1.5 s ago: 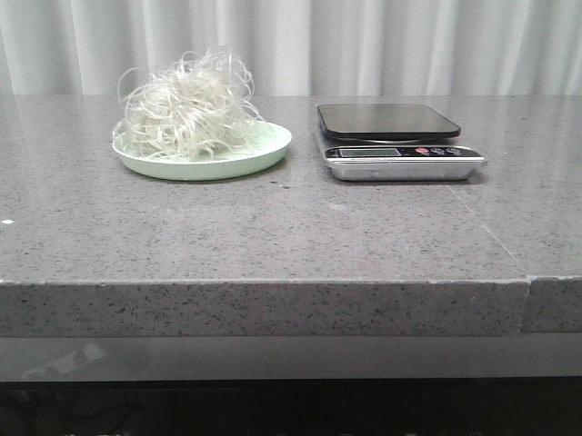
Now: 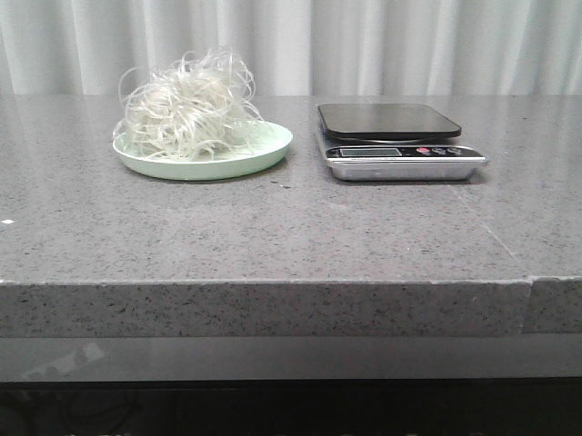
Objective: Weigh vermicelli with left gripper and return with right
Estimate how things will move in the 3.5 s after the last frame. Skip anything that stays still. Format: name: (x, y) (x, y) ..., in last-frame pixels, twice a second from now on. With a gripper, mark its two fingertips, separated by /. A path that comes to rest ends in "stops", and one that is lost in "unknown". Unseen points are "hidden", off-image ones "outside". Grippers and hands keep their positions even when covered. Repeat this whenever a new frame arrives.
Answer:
left black gripper: outside outside outside outside outside (131, 30)/(201, 42) (146, 62)/(207, 73) (160, 94)/(214, 103)

